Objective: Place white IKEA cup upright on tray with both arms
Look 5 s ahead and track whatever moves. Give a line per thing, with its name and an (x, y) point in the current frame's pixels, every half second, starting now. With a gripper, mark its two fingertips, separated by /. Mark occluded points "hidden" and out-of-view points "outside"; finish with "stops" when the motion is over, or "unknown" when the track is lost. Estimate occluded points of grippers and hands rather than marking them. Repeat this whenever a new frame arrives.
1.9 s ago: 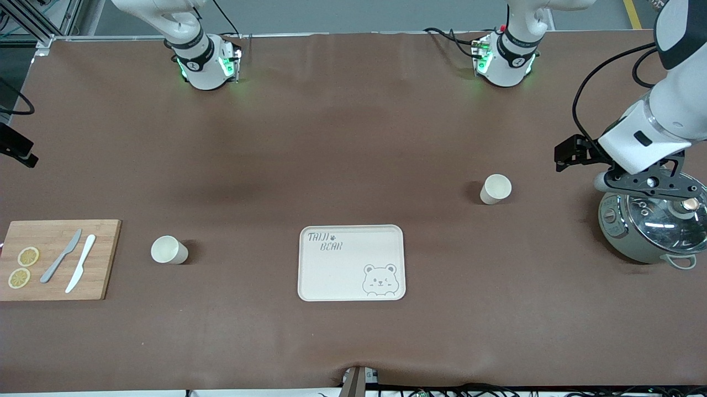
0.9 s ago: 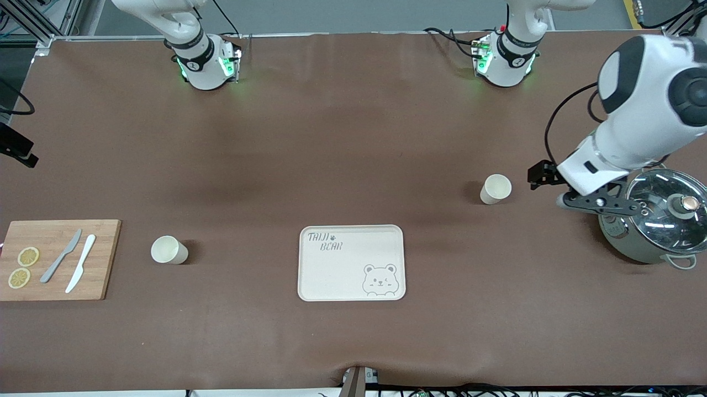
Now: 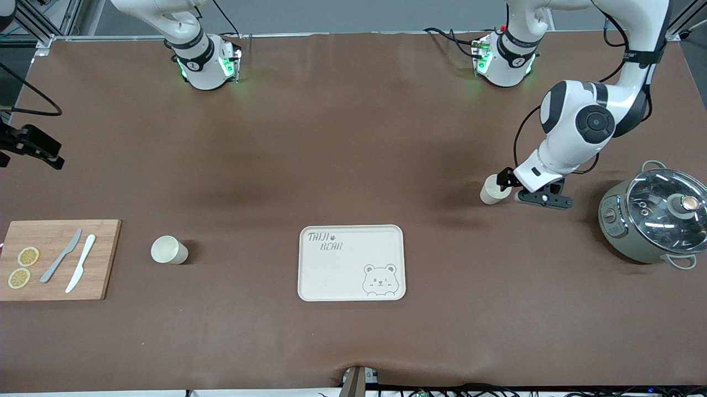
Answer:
white cup: (496, 190) (496, 190) (496, 190) (496, 190) (496, 190) (495, 192) (493, 205) (452, 219) (411, 233) (382, 246) (378, 247)
robot's left gripper: (502, 189)/(533, 194) (498, 188)/(529, 193) (495, 189)/(525, 194) (492, 192)/(521, 196) (495, 193)/(514, 196) (502, 196)/(504, 196) (500, 209)/(502, 209) (459, 219)/(460, 218) (419, 235)/(421, 234) (390, 248)/(391, 247) (384, 248)/(386, 247)
robot's right gripper: (11, 164)/(62, 166) (54, 183)/(100, 182) (85, 217)/(126, 216) (84, 230)/(125, 225) (89, 246)/(124, 240) (107, 253)/(140, 246) (115, 252)/(147, 245) (126, 252)/(157, 246) (133, 255)/(163, 250) (138, 257)/(167, 251) (139, 257)/(168, 252)

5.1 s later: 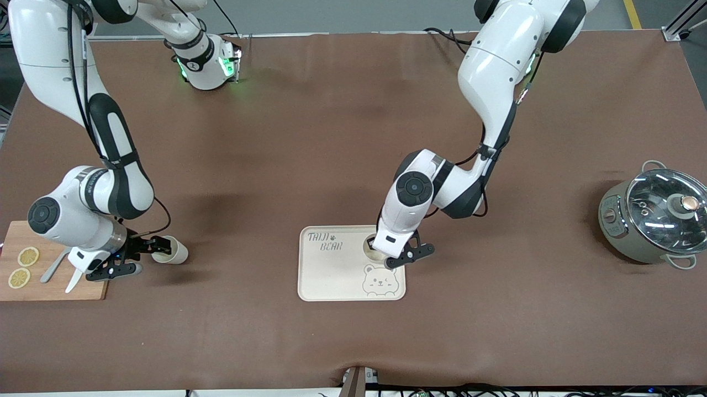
white cup: (169, 250) (169, 250) (169, 252) (168, 254) (202, 251) (269, 244) (306, 249) (316, 256) (320, 260) stops
robot's left gripper: (385, 248)/(386, 247) (386, 247)/(387, 246) (378, 246)/(387, 243) (379, 242)/(407, 231) (404, 250)/(435, 239) (506, 260)/(545, 258) (575, 249)/(618, 252) (586, 208)/(630, 214) (578, 181)/(623, 189) (576, 170)/(621, 179) (568, 169)/(612, 179)
robot's right gripper: (139, 257)/(168, 252) (154, 257)/(166, 254) (161, 256)/(163, 256) (159, 260)/(160, 260) (186, 253)/(188, 253) (261, 240)/(262, 241) (300, 247)/(301, 248) (308, 257)/(309, 257) (310, 260)/(311, 260) (314, 258)/(316, 259) (297, 258)/(320, 264)

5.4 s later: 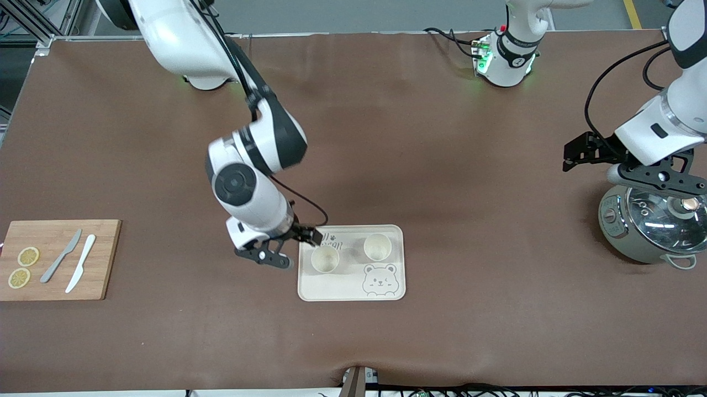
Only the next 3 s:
robot's left gripper: (565, 169)/(609, 179) (566, 169)/(611, 178) (571, 170)/(616, 179) (575, 177)/(623, 184) stops
robot's right gripper: (282, 234)/(314, 242) (214, 147)/(256, 154) (86, 138)/(128, 137) (46, 170)/(86, 167) (51, 162)/(92, 161) (29, 159)/(73, 159) (22, 160)/(66, 160)

